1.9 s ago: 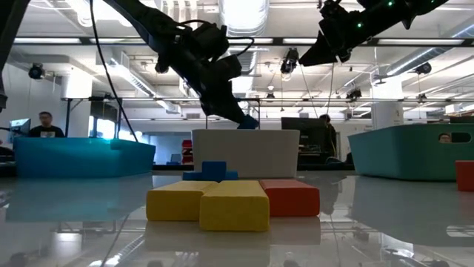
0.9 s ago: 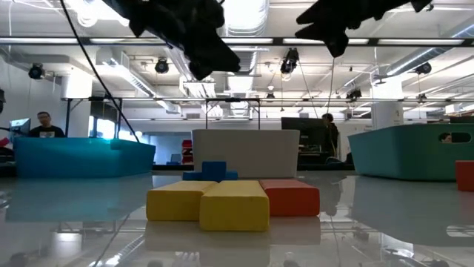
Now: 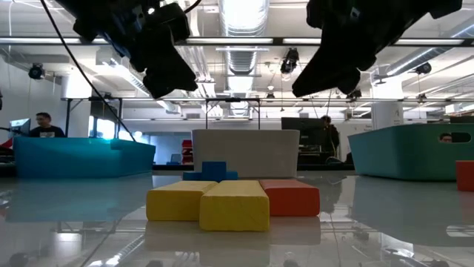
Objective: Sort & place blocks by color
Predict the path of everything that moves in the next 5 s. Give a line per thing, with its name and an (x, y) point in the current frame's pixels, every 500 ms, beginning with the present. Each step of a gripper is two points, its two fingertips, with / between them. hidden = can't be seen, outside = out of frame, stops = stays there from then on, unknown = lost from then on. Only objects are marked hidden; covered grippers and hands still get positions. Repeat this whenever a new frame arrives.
long yellow block: (181, 200) (181, 200) (181, 200) (181, 200) (181, 200) (181, 200) (181, 200) (181, 200) (181, 200) (158, 197) (126, 194)
robot's left gripper: (194, 88)/(192, 81) (196, 95)/(195, 89) (196, 96)/(196, 90) (196, 97)/(195, 91) (196, 96)/(196, 90) (205, 47)/(202, 35) (192, 32)/(186, 14) (238, 112)/(239, 101) (201, 163)/(200, 156) (164, 185)/(162, 183) (106, 126)/(105, 121)
robot's right gripper: (294, 90)/(294, 93) (280, 101)/(281, 103) (260, 80)/(263, 85) (256, 65)/(258, 72) (265, 56)/(264, 63) outside (279, 57)/(276, 59) (329, 37)/(324, 40) (349, 59)/(344, 61) (361, 84)/(355, 85) (366, 93)/(361, 94)

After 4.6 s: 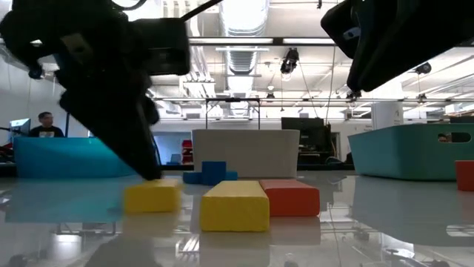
long yellow block: (153, 196) (119, 193) (86, 191) (79, 191) (78, 191) (41, 188) (44, 127) (105, 88) (106, 118) hidden hidden
robot's left gripper: (146, 185)/(143, 184) (103, 118)/(106, 110) (91, 147)/(99, 142) (73, 174)/(106, 160) (71, 195)/(102, 189) (54, 195)/(63, 196) (64, 133)/(70, 131) (112, 91)/(119, 90) (111, 115)/(117, 116) (101, 152)/(108, 155) (108, 151)/(118, 156)
robot's right gripper: (362, 87)/(356, 87) (367, 95)/(362, 95) (373, 104)/(367, 104) (374, 107)/(368, 107) (368, 107)/(363, 107) (364, 106)/(359, 106) (339, 94)/(335, 93) (306, 96)/(303, 95) stops

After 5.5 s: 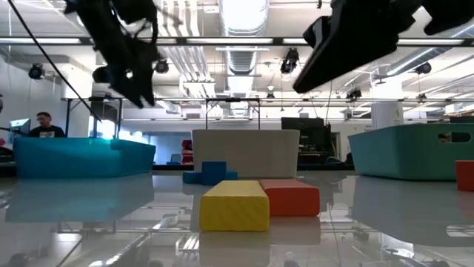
blue cube: (214, 173) (214, 173) (214, 173) (214, 173) (214, 173) (214, 173) (209, 174) (207, 150) (229, 97) (248, 73) (237, 111)
robot's left gripper: (141, 106)/(151, 104) (185, 57)/(189, 41) (184, 65)/(185, 49) (186, 61)/(186, 46) (185, 54)/(183, 41) (185, 54)/(183, 41) (185, 53)/(184, 40) (185, 55)/(184, 43) (186, 55)/(185, 41) (194, 60)/(197, 52) (194, 72)/(200, 70)
robot's right gripper: (300, 89)/(298, 90) (271, 63)/(271, 64) (237, 88)/(239, 90) (219, 107)/(227, 109) (212, 146)/(220, 145) (214, 157)/(221, 153) (208, 180)/(214, 175) (208, 151)/(211, 150) (229, 48)/(231, 53) (250, 75)/(251, 77) (236, 111)/(237, 113)

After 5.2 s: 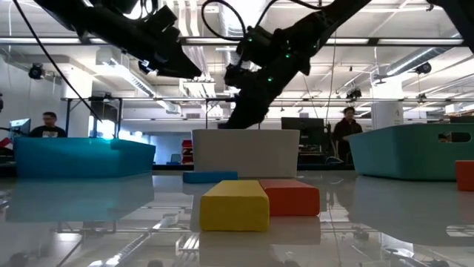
yellow block: hidden hidden hidden hidden hidden hidden hidden hidden (115, 57) (118, 109) hidden
robot's left gripper: (193, 75)/(199, 73) (192, 77)/(199, 74) (181, 97)/(187, 87) (36, 103)/(52, 86) outside outside outside outside (138, 66)/(140, 60) (124, 122)/(124, 124) (131, 151)/(129, 154)
robot's right gripper: (225, 130)/(227, 132) (221, 133)/(224, 135) (230, 121)/(231, 124) (225, 102)/(224, 105) (215, 92)/(214, 95) (214, 90)/(213, 94) (220, 102)/(219, 105) (223, 101)/(222, 103) (235, 73)/(234, 76) (260, 58)/(258, 62) (276, 52)/(273, 55)

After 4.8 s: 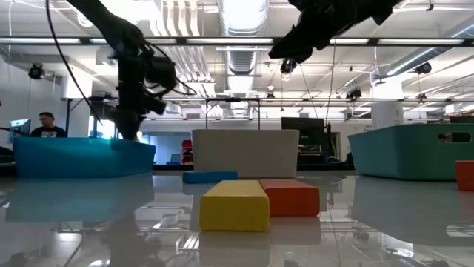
red cube: (467, 176) (467, 176) (467, 176) (467, 176) (467, 176) (467, 176) (467, 176) (467, 176) (443, 155) (413, 130) (382, 104)
robot's left gripper: (130, 141)/(127, 144) (127, 156)/(124, 160) (131, 141)/(128, 146) (152, 98)/(156, 98) (185, 56)/(187, 47) (193, 37)/(193, 24) stops
robot's right gripper: (273, 51)/(270, 54) (276, 53)/(274, 57) (276, 54)/(274, 57) (276, 62)/(275, 66) (288, 40)/(287, 46) (473, 100)/(473, 104) outside outside outside (470, 164)/(464, 161) (386, 100)/(386, 98)

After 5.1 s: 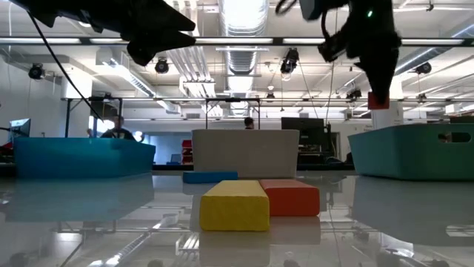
robot's left gripper: (193, 40)/(193, 28) (194, 39)/(193, 27) (193, 40)/(193, 28) (193, 42)/(193, 29) (196, 76)/(198, 64) (199, 84)/(201, 73) (198, 82)/(200, 71) (198, 82)/(200, 71) (198, 82)/(200, 72) (198, 83)/(200, 72) (204, 68)/(206, 55)
robot's right gripper: (383, 102)/(384, 101) (380, 136)/(385, 136) (372, 139)/(381, 138) (346, 87)/(354, 93) (315, 55)/(318, 67) (447, 79)/(444, 104) outside outside outside outside (369, 105)/(365, 113)

